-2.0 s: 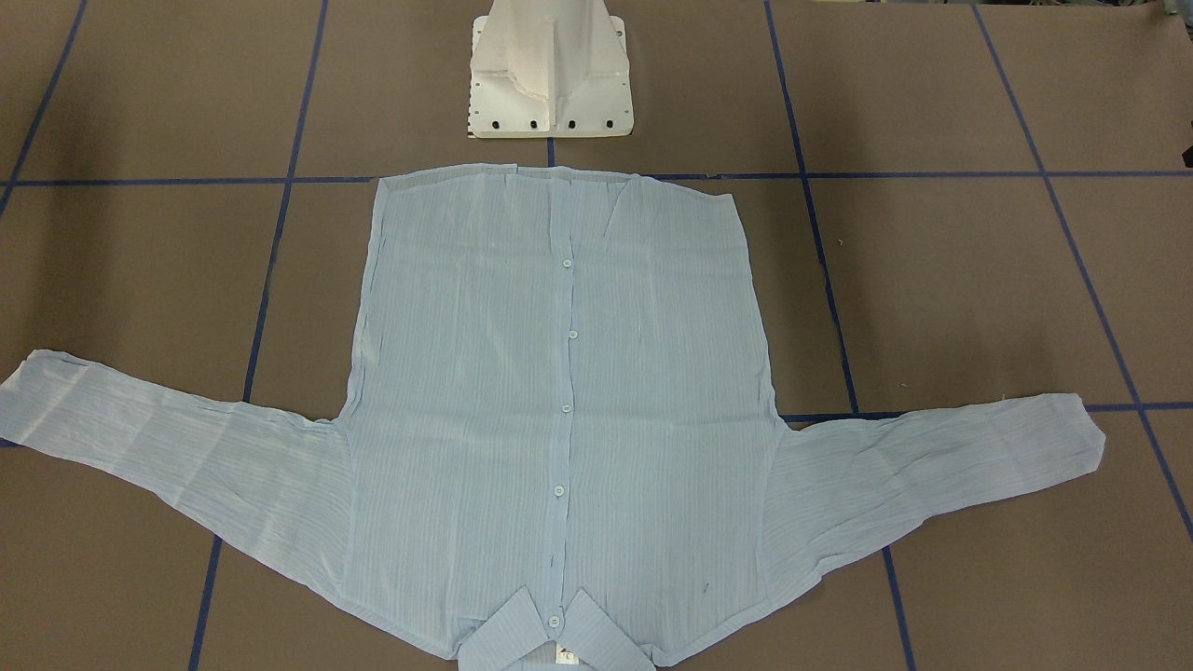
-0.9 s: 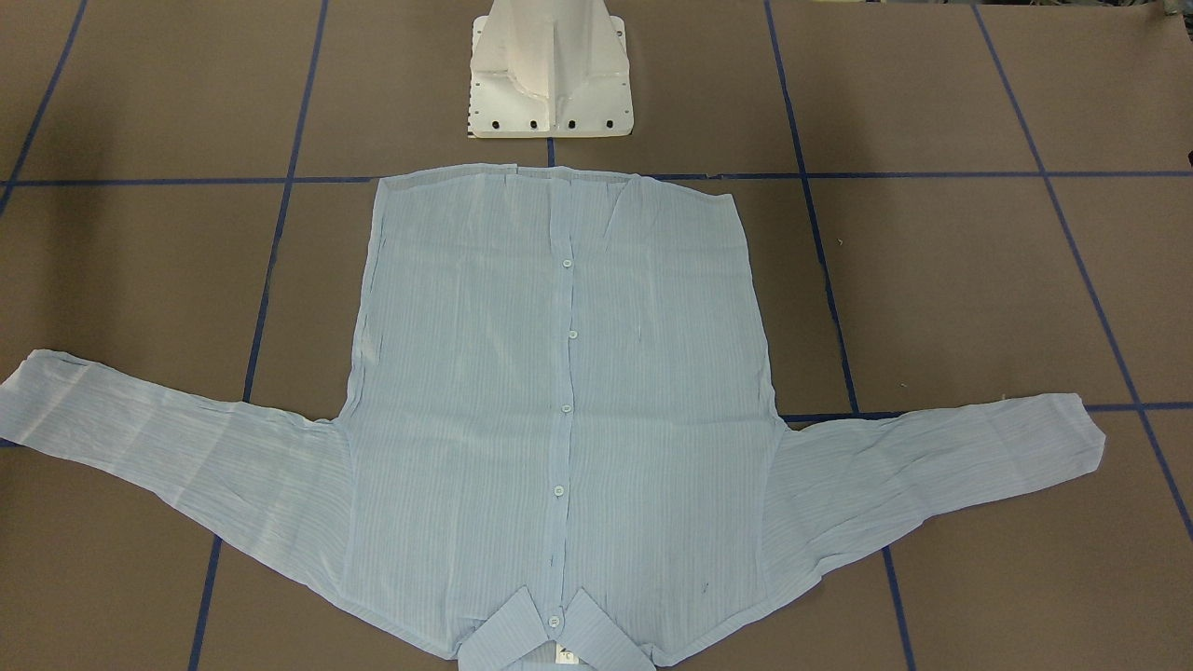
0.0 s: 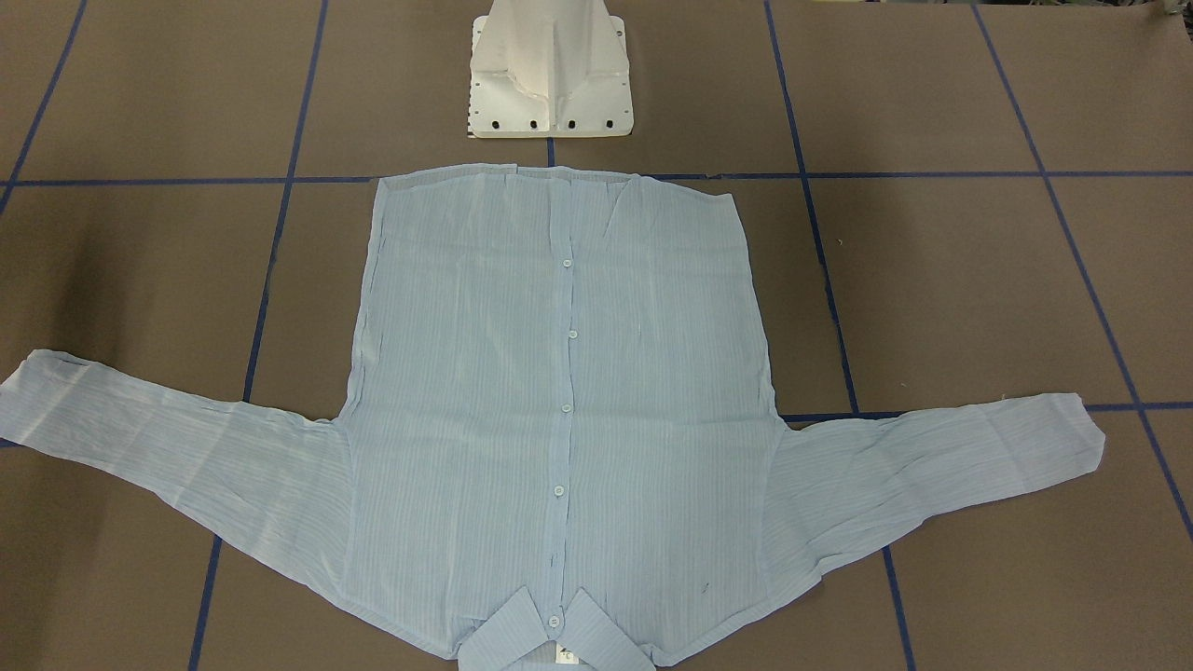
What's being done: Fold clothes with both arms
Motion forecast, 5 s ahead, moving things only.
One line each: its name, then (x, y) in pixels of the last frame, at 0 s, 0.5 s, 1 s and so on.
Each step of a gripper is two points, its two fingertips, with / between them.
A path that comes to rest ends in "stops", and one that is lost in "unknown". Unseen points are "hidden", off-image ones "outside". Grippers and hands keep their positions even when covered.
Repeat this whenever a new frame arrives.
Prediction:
light blue button-up shirt: (555, 427) (555, 427) (555, 427) (555, 427) (558, 427) (567, 428) (575, 428) (588, 429) (596, 428) (602, 426) (607, 425)
robot's right gripper: outside (19, 414)/outside (28, 409)/outside (18, 409)/outside (11, 410)/(10, 410) (50, 417)/(49, 417) (224, 429)/(223, 429) (395, 427)/(394, 427) (553, 412)/(553, 412) (636, 389)/(635, 389) (669, 372)/(668, 372)

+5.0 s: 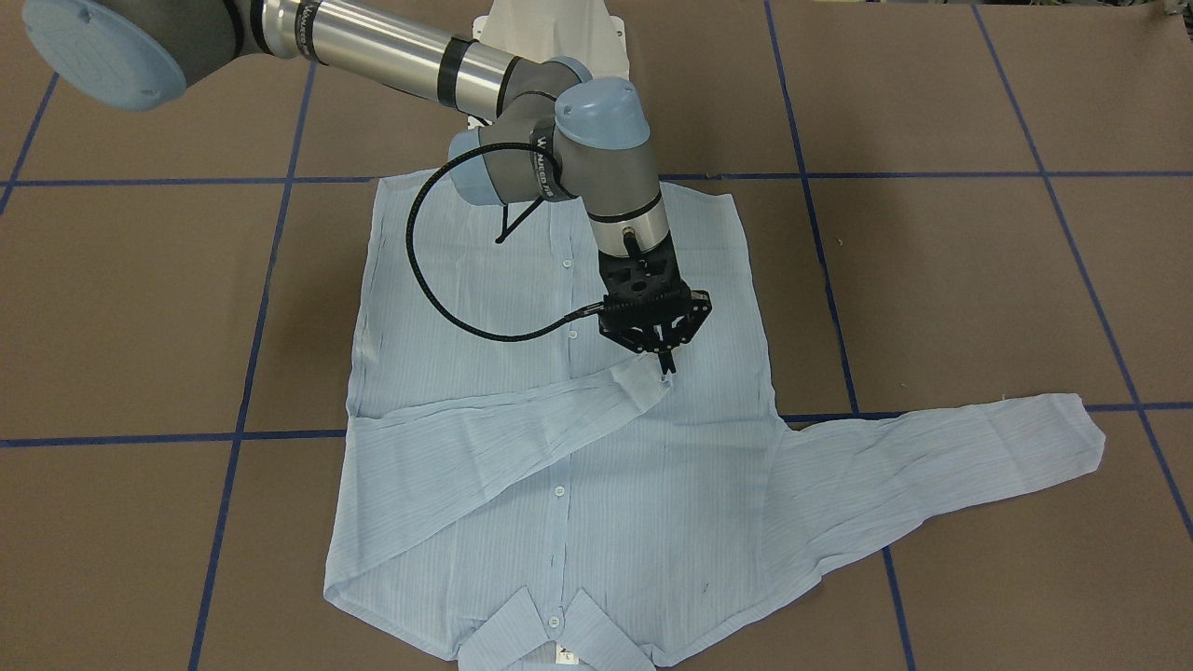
robot's left gripper: outside outside outside outside/(1190, 221) outside outside/(1169, 323) (1189, 370)/(1124, 362) (1151, 402)/(1097, 398) (1128, 415)/(1074, 411) (1112, 415)/(1063, 412) (1102, 411)/(1054, 408)
robot's right gripper: (670, 371)/(669, 371) (702, 356)/(660, 365) (695, 368)/(623, 377) (589, 413)/(509, 419) (378, 417)/(289, 432) (171, 383)/(78, 406) (77, 353)/outside stops

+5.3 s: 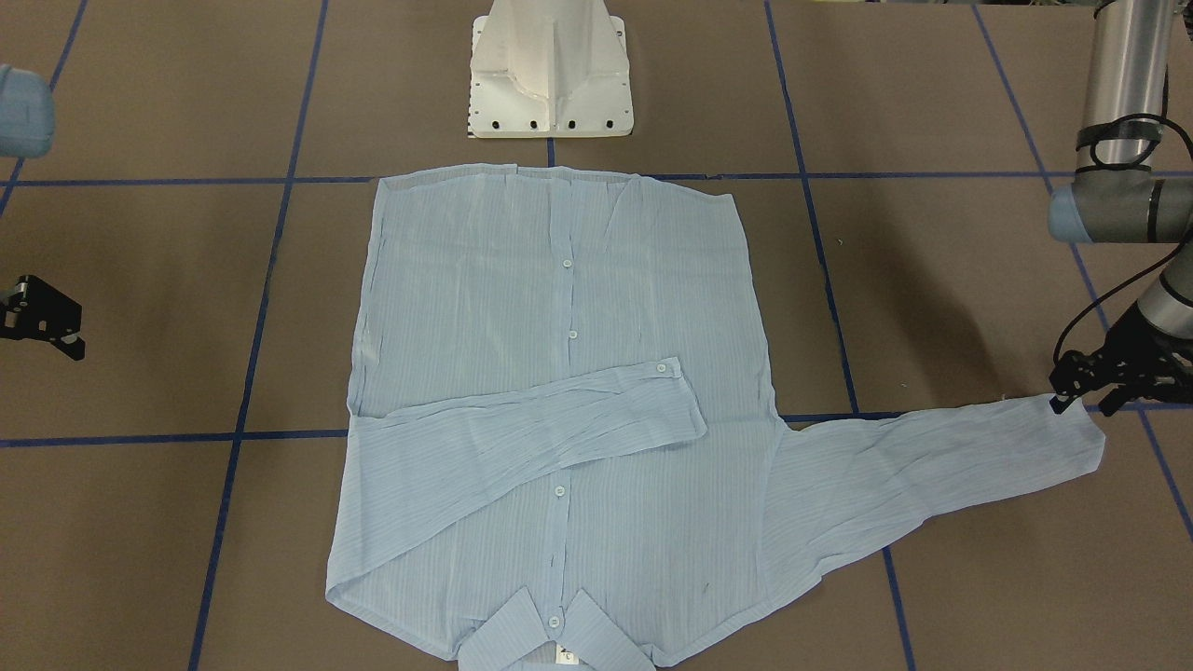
light blue button-up shirt: (608, 425) (608, 425) (609, 425) (611, 425) (605, 425) (592, 424) (582, 423) (574, 421) (567, 420) stops
robot's left gripper: (1101, 411)/(1055, 409) (1093, 411)/(1050, 408) (1086, 410)/(1046, 407) (1062, 409)/(1058, 409) (1028, 407)/(1024, 407) (901, 403)/(898, 402) (703, 377)/(700, 377) (587, 354)/(584, 354) (530, 340)/(527, 340) (496, 323)/(486, 322) (503, 307)/(446, 297)

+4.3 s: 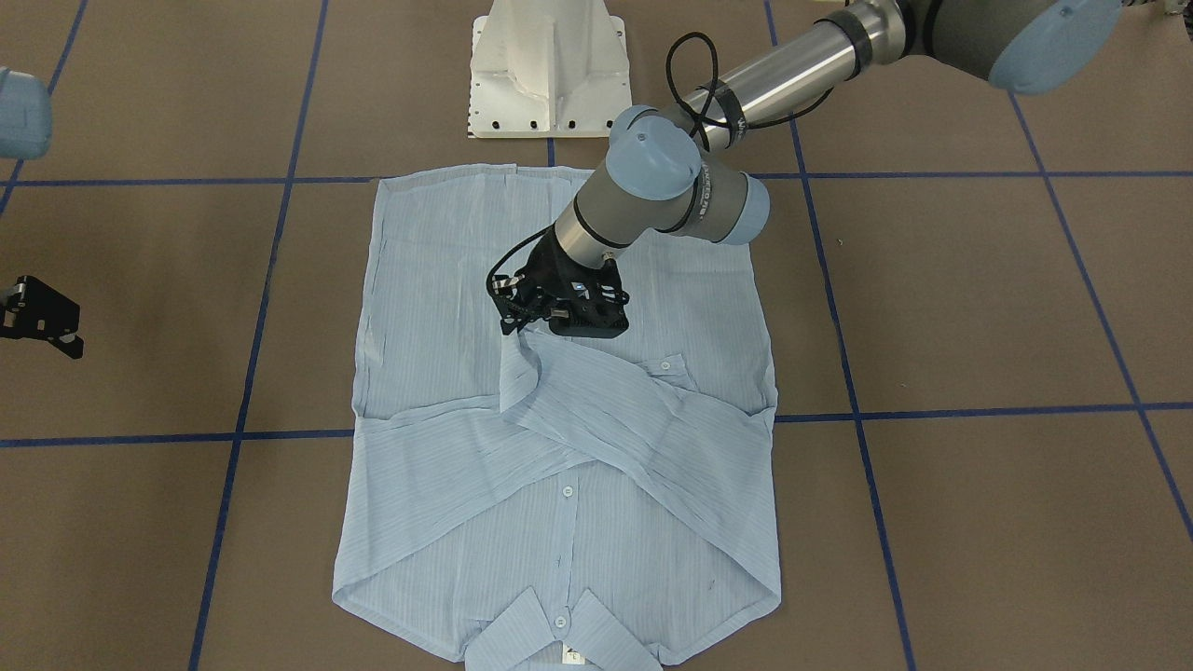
robot's left gripper: (510, 331)/(506, 331) (491, 311)/(453, 305) (527, 300)/(466, 288) (621, 260)/(560, 246) (712, 236)/(653, 223) (750, 219)/(694, 212) (750, 207)/(700, 204) (727, 209)/(720, 209) stops
robot's right gripper: (77, 351)/outside (77, 351)/outside (96, 347)/(5, 361) (228, 277)/(150, 280) (326, 211)/(259, 211) (361, 188)/(299, 185) (365, 185)/(304, 182) (366, 184)/(305, 181) (371, 181)/(311, 177) (384, 179)/(327, 173) (389, 180)/(347, 175)

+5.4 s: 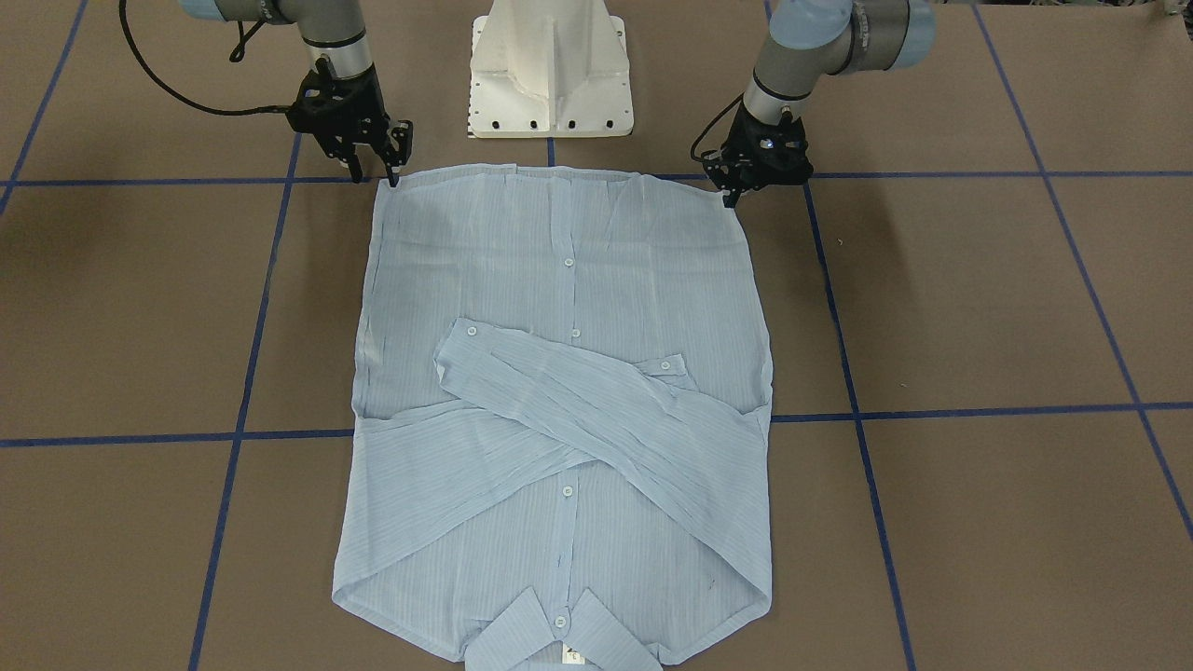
light blue button-up shirt: (561, 419) (561, 419) (560, 418) (557, 414) (553, 394) (544, 330) (535, 266) (537, 319) (539, 361) stops
robot's left gripper: (727, 206)/(727, 206) (727, 205)/(727, 205) (727, 205)/(726, 205) (722, 202)/(722, 202) (701, 152)/(701, 152) (694, 30)/(693, 30) (707, 59)/(707, 59) (730, 164)/(730, 164) (730, 274)/(730, 274) (731, 351)/(731, 351) (753, 381)/(753, 381)
robot's right gripper: (395, 186)/(360, 182) (395, 189)/(367, 186) (399, 196)/(375, 193) (388, 196)/(387, 196) (368, 152)/(368, 152) (341, 34)/(341, 34) (341, 64)/(340, 64) (333, 170)/(332, 170) (345, 307)/(345, 307) (346, 385)/(346, 385) (311, 411)/(311, 411)

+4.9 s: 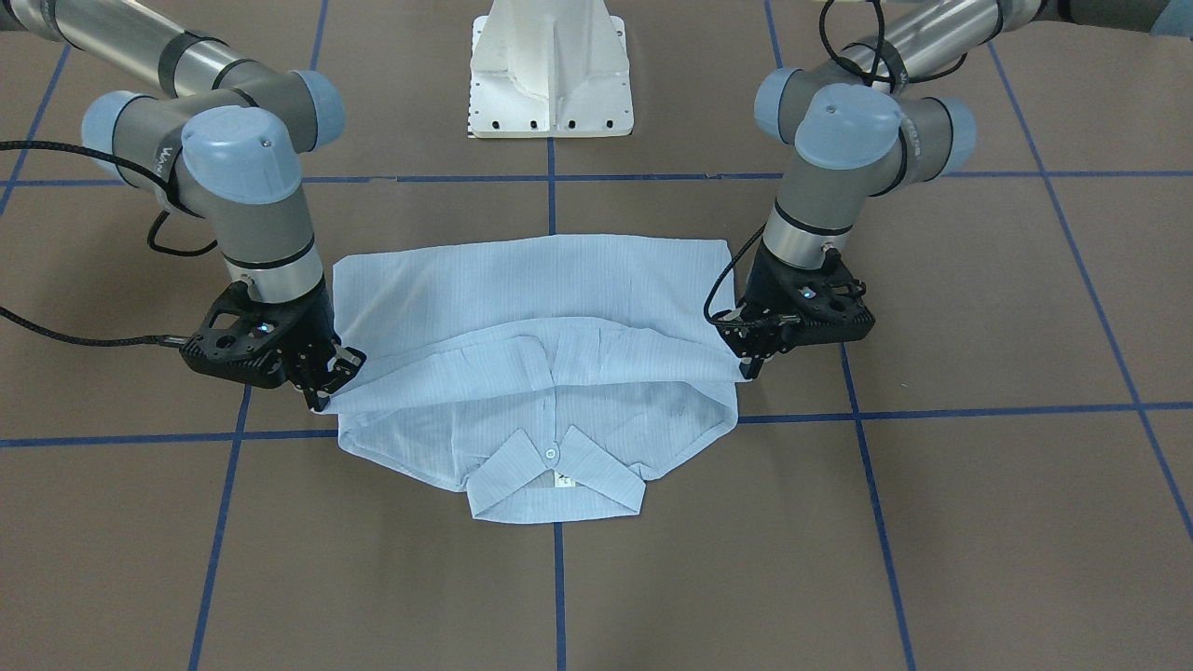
robot's left gripper: (747, 375)/(747, 375) (760, 395)/(760, 395) (760, 400)/(755, 400) (780, 351)/(722, 345) (777, 286)/(716, 275) (757, 252)/(700, 247) (744, 248)/(694, 247) (728, 246)/(685, 246) (724, 253)/(693, 253) (731, 261)/(701, 262) (712, 261)/(696, 261)
robot's right gripper: (320, 406)/(320, 406) (297, 416)/(297, 416) (324, 412)/(309, 408) (340, 411)/(273, 401) (288, 407)/(204, 415) (268, 403)/(184, 416) stops

